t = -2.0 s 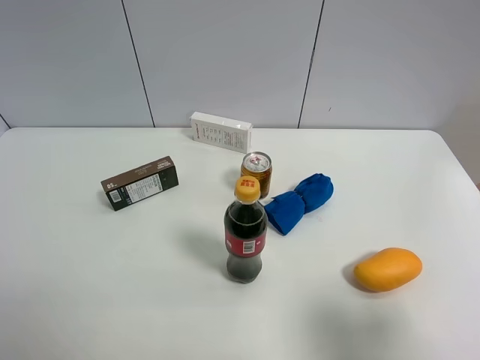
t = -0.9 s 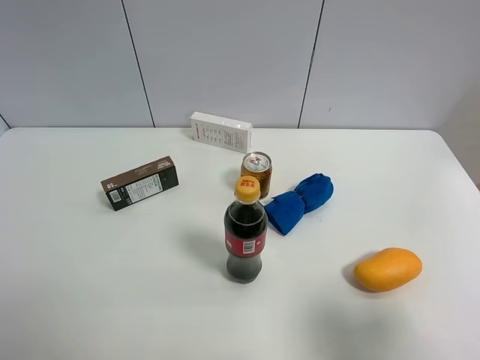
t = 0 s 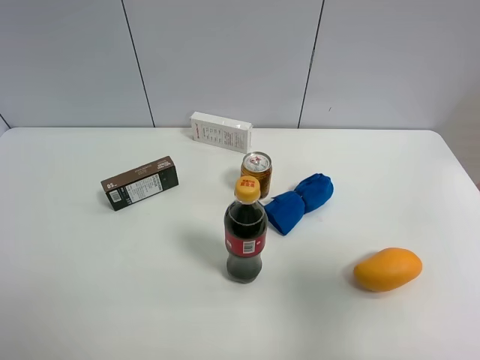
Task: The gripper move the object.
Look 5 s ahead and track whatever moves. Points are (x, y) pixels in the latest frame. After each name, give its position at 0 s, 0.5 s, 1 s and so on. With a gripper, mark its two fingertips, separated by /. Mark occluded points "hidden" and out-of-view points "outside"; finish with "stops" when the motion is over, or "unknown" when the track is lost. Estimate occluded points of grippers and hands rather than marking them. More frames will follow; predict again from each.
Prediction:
gold drink can: (257, 175) (257, 175) (257, 175) (257, 175) (257, 175) (257, 175) (256, 175) (255, 176) (254, 175) (275, 143) (328, 98)
black robot gripper: outside outside (390, 137)/(427, 131) (291, 138)/(329, 125) (250, 149)/(289, 131) (243, 164)/(282, 144) (240, 172)/(276, 153) (238, 177)/(272, 159) (238, 179)/(269, 163) (257, 145)/(293, 127) (306, 99)/(351, 80)

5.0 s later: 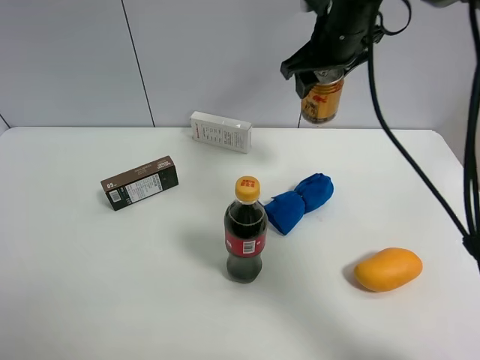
gold drink can: (323, 95) (386, 129) (405, 182) (379, 202) (347, 217) (339, 223) stops
black robot gripper: (301, 96)/(346, 77) (362, 128)/(411, 109) (386, 179)/(425, 167) (366, 200)/(394, 189) (335, 220)/(358, 204) (326, 227)/(349, 208) (323, 230)/(349, 209) (330, 228)/(354, 203) (375, 204)/(378, 172) outside outside

